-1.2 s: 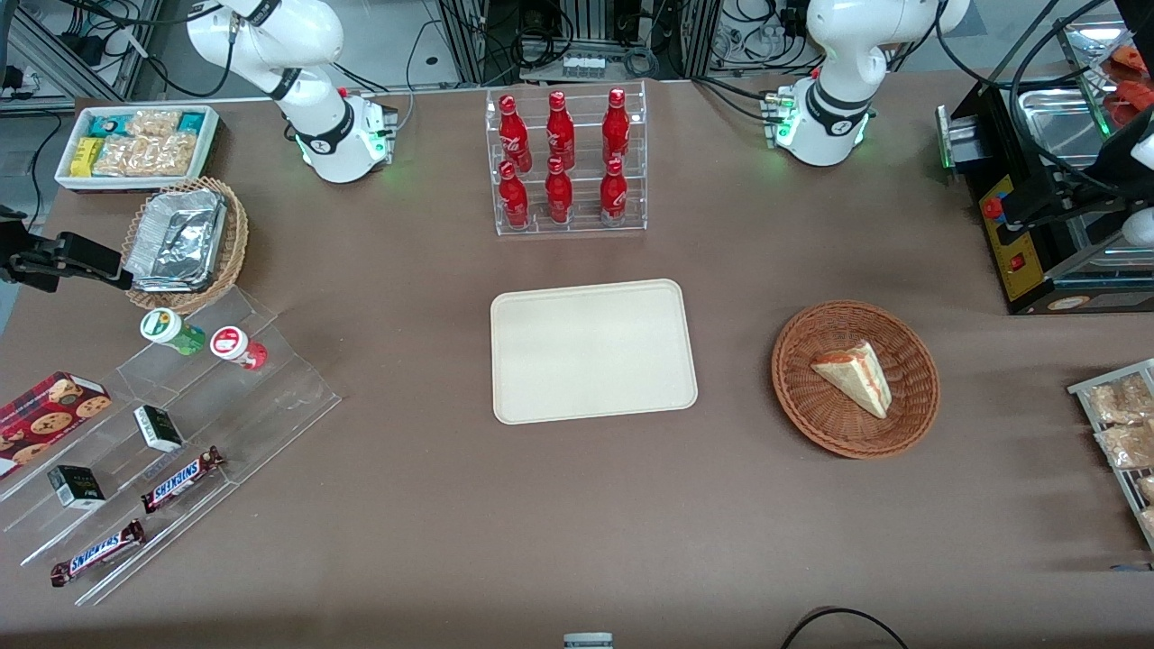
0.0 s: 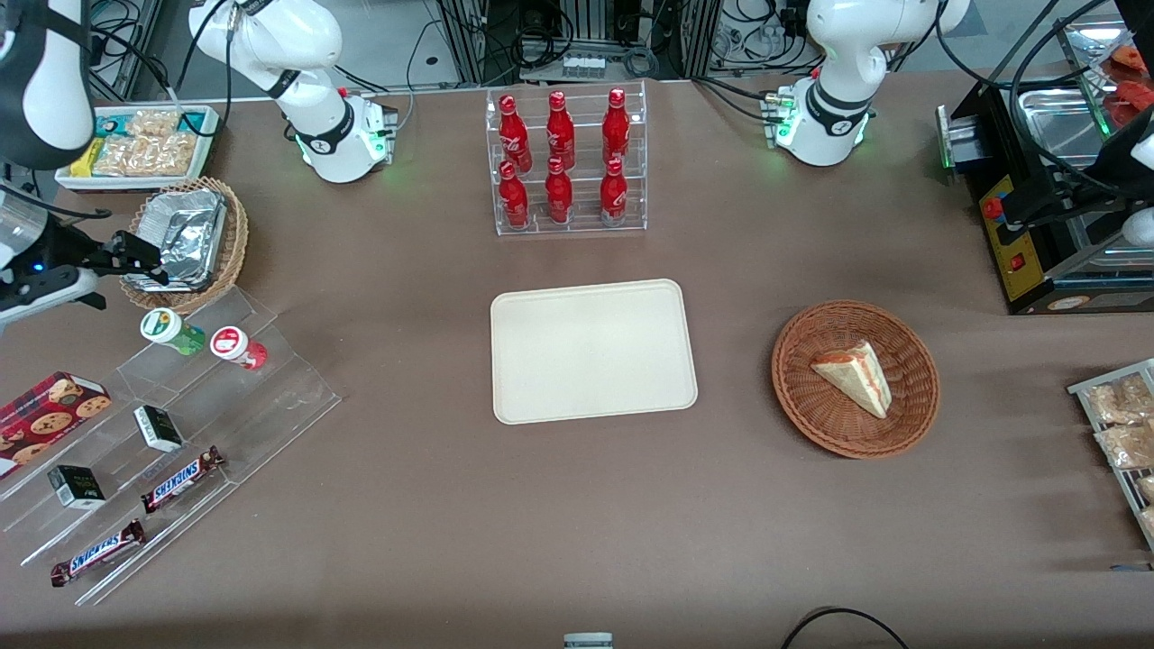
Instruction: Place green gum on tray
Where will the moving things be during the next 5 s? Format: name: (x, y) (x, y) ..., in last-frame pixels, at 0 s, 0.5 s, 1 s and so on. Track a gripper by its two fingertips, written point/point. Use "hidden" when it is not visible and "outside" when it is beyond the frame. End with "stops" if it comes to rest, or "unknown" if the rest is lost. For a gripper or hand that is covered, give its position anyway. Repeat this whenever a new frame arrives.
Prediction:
green gum bottle with white lid: (171, 332) (171, 332) (171, 332) (171, 332) (171, 332) (167, 333) (163, 333) (209, 327) (345, 324) hidden hidden
gripper: (106, 303)/(164, 281) (116, 321)/(168, 288) (138, 331)/(187, 299) (139, 336)/(187, 304) (142, 340)/(190, 308) (148, 341)/(187, 315) (146, 343)/(177, 321) (179, 335)/(212, 312) (325, 323)/(360, 306) (464, 325)/(498, 317) (550, 345)/(581, 341)

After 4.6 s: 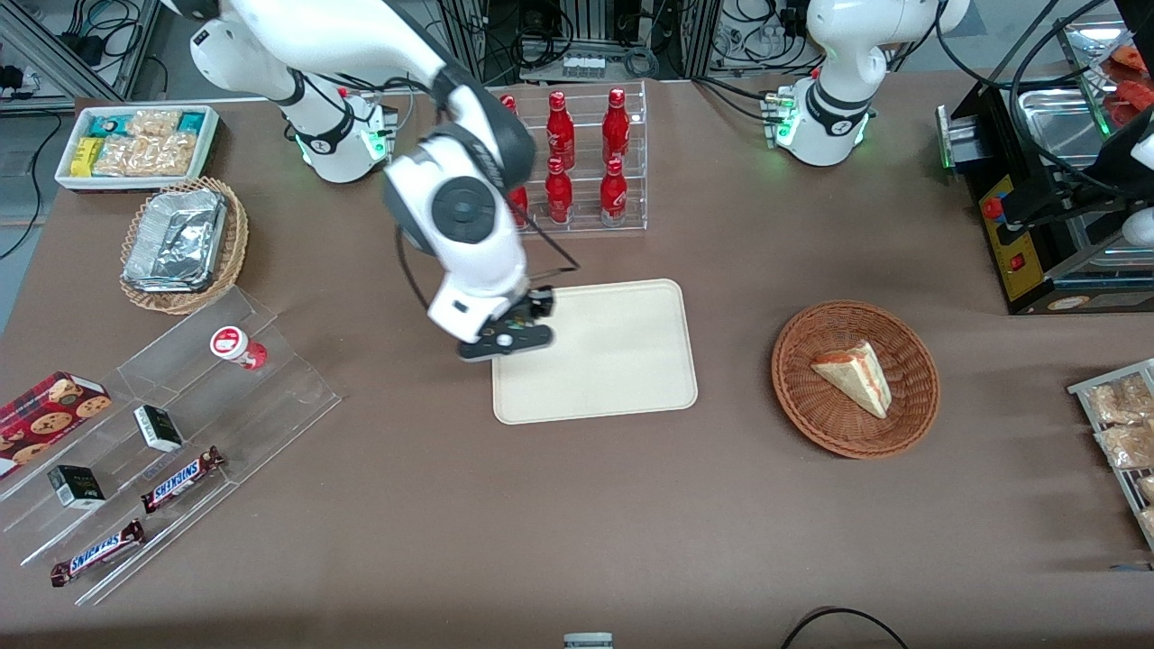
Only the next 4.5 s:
gripper: (499, 330)/(533, 324) (560, 351)/(590, 348) (572, 352)/(601, 348) (576, 346)/(605, 343) (572, 346)/(605, 342) (552, 357)/(602, 353) (415, 327)/(476, 321) (251, 286)/(316, 288) (136, 246)/(201, 251) (77, 250)/(142, 249)

